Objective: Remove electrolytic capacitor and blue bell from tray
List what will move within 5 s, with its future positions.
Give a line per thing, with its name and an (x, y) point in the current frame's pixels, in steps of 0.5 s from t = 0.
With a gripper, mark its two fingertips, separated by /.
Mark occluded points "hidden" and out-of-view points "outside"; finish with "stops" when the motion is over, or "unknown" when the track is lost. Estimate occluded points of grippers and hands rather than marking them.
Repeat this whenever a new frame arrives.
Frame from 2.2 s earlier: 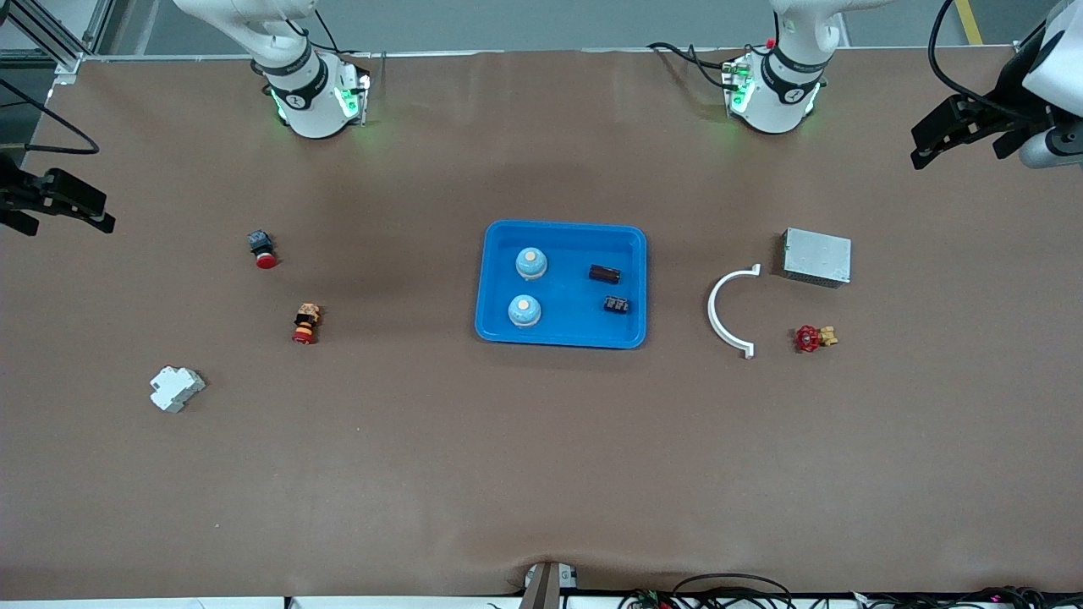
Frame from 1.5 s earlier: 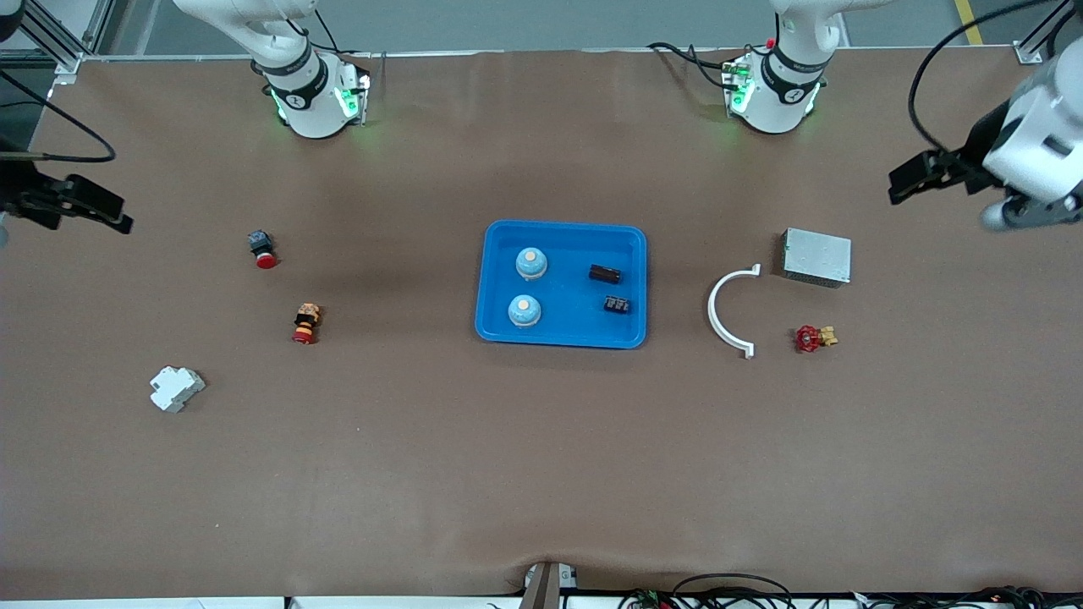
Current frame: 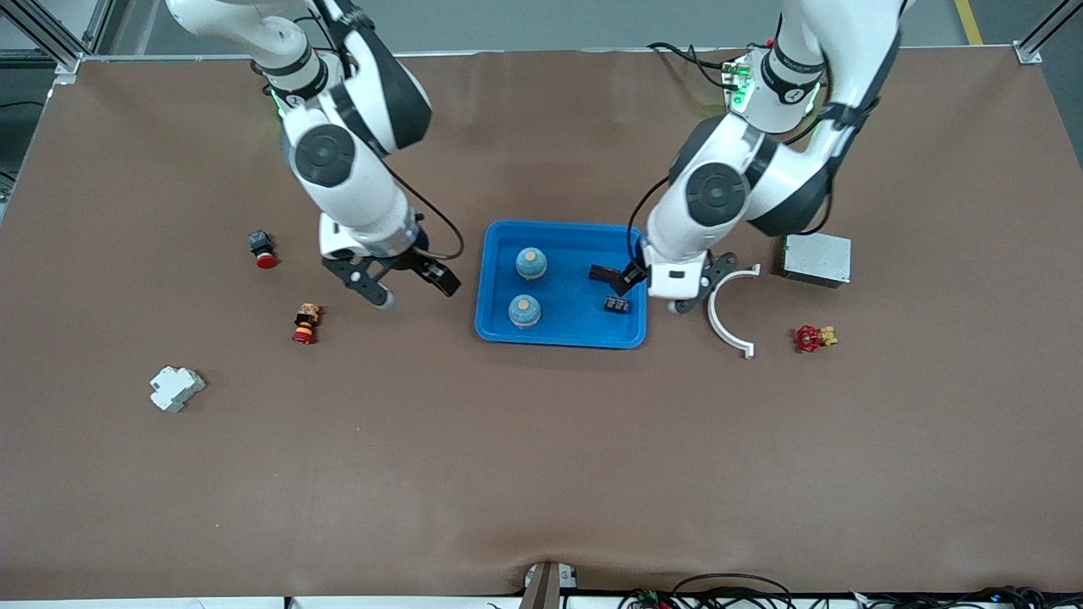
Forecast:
blue bell: (525, 310) (525, 310) (525, 310) (525, 310) (525, 310) (525, 310) (525, 310) (526, 308) (506, 302) (396, 315) (271, 331)
dark brown electrolytic capacitor: (604, 272) hidden hidden hidden hidden hidden (616, 283) (705, 294) (766, 303) (773, 307) (772, 311)
robot's left gripper: (623, 286)/(657, 253) (593, 301)/(614, 270) (590, 299)/(607, 271) (589, 292)/(602, 271) (596, 285)/(611, 262) (600, 278)/(607, 266) (614, 277)/(622, 264) (707, 287)/(717, 273) (770, 293)/(779, 278) (778, 309)/(786, 295) (768, 301)/(776, 288)
robot's right gripper: (411, 263)/(449, 290) (455, 277)/(488, 307) (486, 293)/(517, 323) (495, 292)/(524, 322) (500, 293)/(528, 324) (506, 295)/(533, 325) (512, 301)/(531, 322) (516, 297)/(536, 318) (480, 284)/(505, 305) (365, 306)/(397, 323) (241, 331)/(276, 340)

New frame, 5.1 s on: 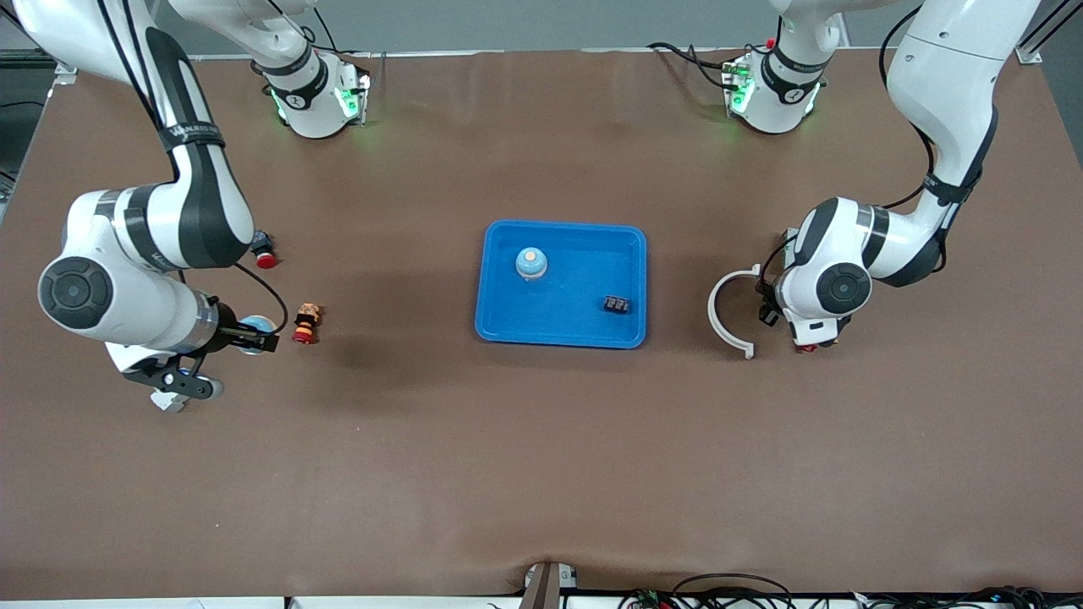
blue bell: (255, 333) (239, 337) (234, 333) (237, 331) (245, 332) stops
robot's left gripper: (768, 300)/(776, 288) (766, 304)/(774, 291) (771, 316)/(780, 303) (755, 344)/(778, 307) (686, 332)/(704, 288) (627, 328)/(639, 284) (618, 336)/(626, 293) (605, 322)/(613, 280) (610, 316)/(616, 285) (620, 314)/(623, 299) (660, 316)/(664, 300)
robot's right gripper: (236, 333)/(271, 342) (220, 338)/(253, 344) (213, 334)/(244, 339) (224, 329)/(253, 334) (229, 332)/(258, 337) (231, 334)/(259, 340) (234, 338)/(262, 344) (230, 336)/(267, 345) (230, 336)/(268, 345) (203, 337)/(246, 340) (178, 309)/(223, 318)

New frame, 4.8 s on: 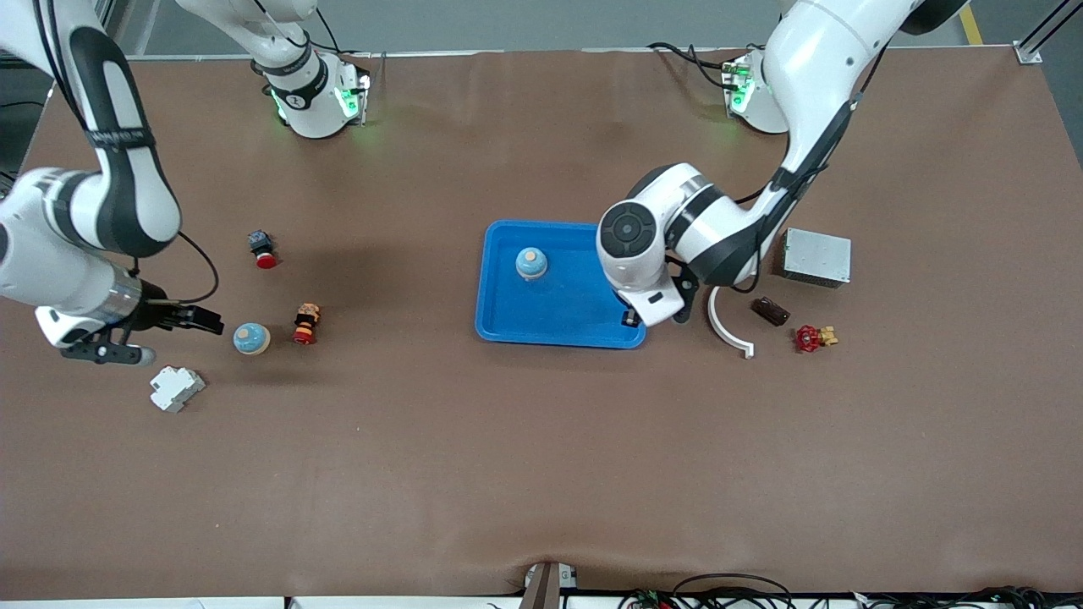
robot's left gripper: (638, 310)/(641, 294) (692, 326)/(697, 309) (762, 346)/(770, 331) (828, 370)/(839, 356) (863, 387)/(874, 375) (861, 390)/(873, 378) (860, 376)/(871, 364) (867, 394)/(892, 365) (892, 388)/(936, 356) (929, 342)/(992, 314) (952, 302)/(1028, 280)
robot's right gripper: (174, 326)/(220, 329) (235, 290)/(278, 305) (352, 259)/(393, 282) (425, 247)/(462, 273) (463, 262)/(497, 288) (488, 260)/(520, 287) (504, 250)/(535, 277) (509, 254)/(539, 280) (512, 253)/(542, 279) stops

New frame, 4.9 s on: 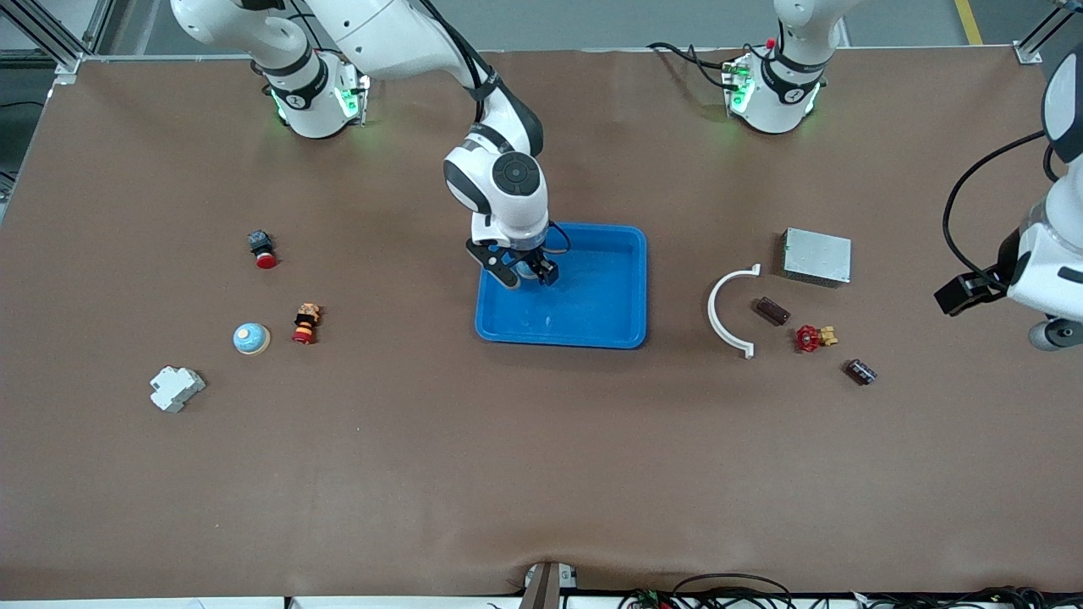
blue bell: (531, 262) (531, 264) (508, 283) (437, 310) (334, 341) (259, 368) (240, 390) (229, 401) stops
robot's left gripper: (954, 309)/(1028, 286) (907, 292)/(984, 275) (910, 249)/(986, 236) (908, 214)/(982, 208) (904, 197)/(977, 192) (900, 206)/(972, 201) stops
robot's right gripper: (514, 254)/(542, 279) (522, 263)/(541, 280) (502, 275)/(522, 294) (418, 308)/(443, 324) (299, 354)/(329, 364) (230, 380)/(260, 386) (218, 401)/(247, 405) (205, 410)/(234, 414) stops

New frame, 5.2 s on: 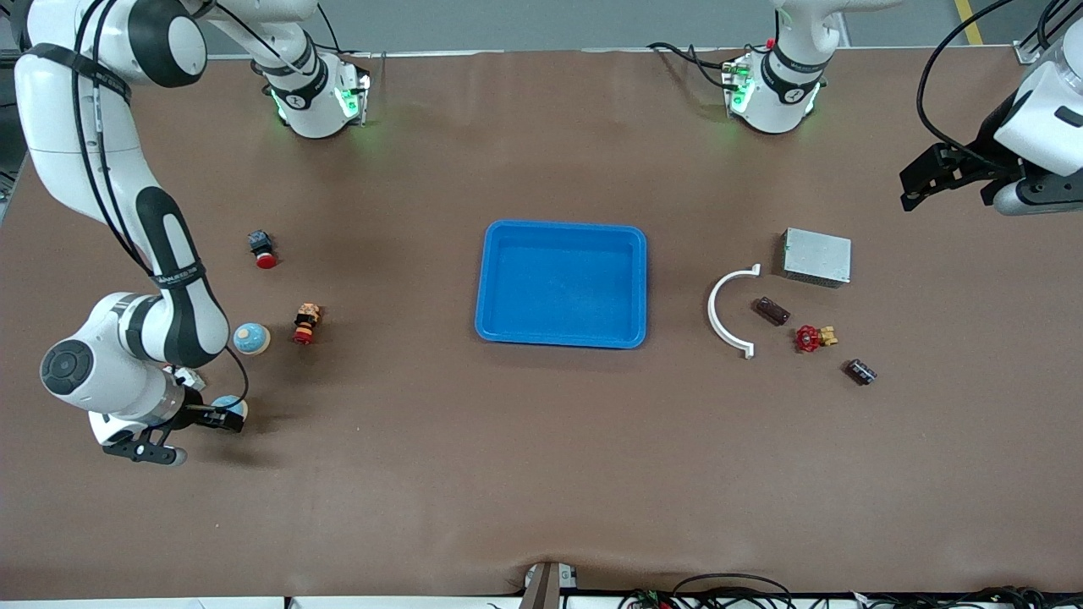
robot's right gripper: (202, 421)/(237, 427) (198, 421)/(240, 428) (185, 415)/(230, 418) (149, 382)/(199, 384) (118, 328)/(172, 330) (78, 284)/(139, 285) (65, 243)/(132, 245) (32, 236)/(104, 238) (45, 228)/(114, 230) (53, 237)/(121, 239) (57, 240)/(124, 242)

